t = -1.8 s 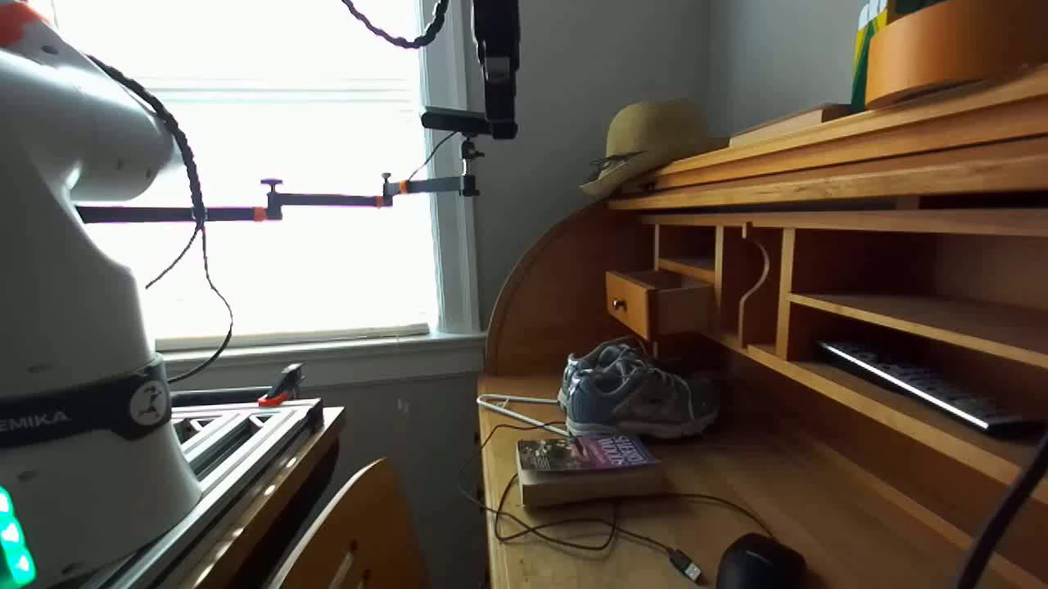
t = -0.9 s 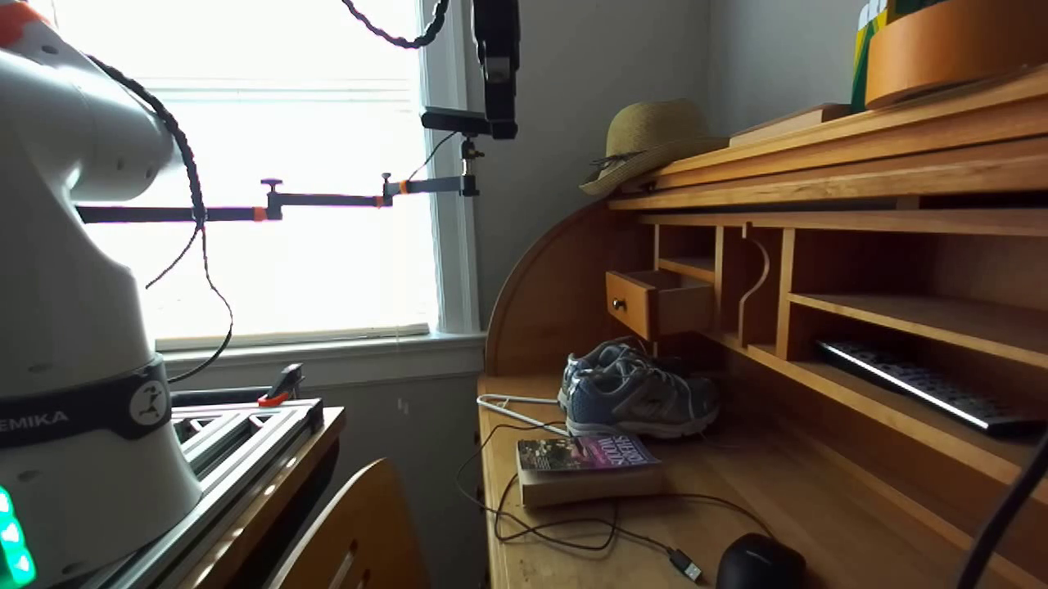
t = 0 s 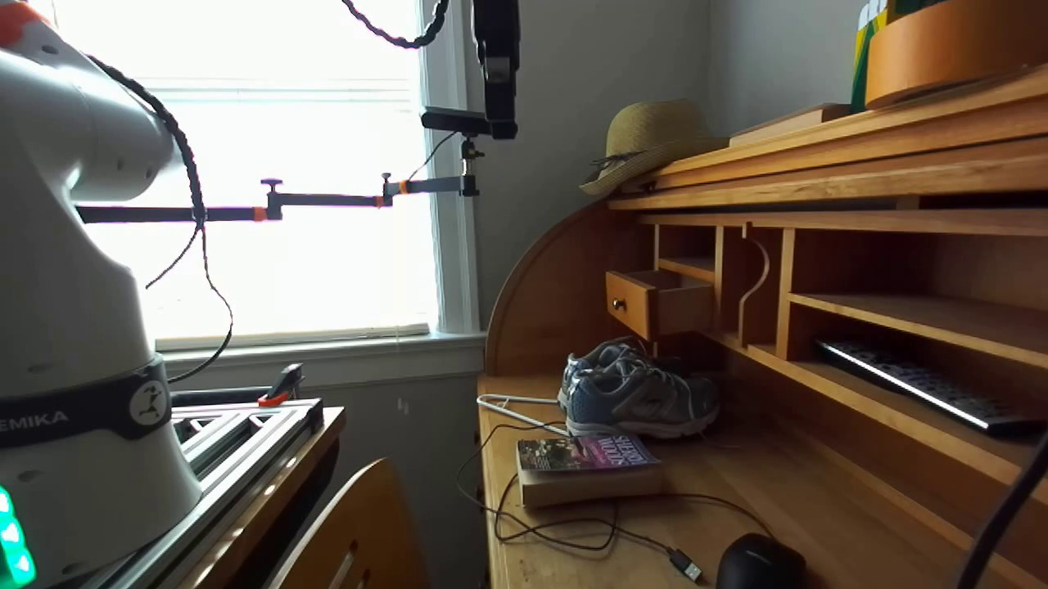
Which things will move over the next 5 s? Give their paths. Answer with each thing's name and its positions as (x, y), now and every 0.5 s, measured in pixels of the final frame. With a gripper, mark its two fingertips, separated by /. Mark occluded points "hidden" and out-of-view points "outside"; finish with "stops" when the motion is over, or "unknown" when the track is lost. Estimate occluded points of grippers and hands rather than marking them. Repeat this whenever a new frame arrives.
black robot gripper: (499, 134)/(504, 137) (499, 134)/(504, 137) (499, 133)/(504, 136) (521, 88)/(530, 68) outside outside outside outside outside outside outside

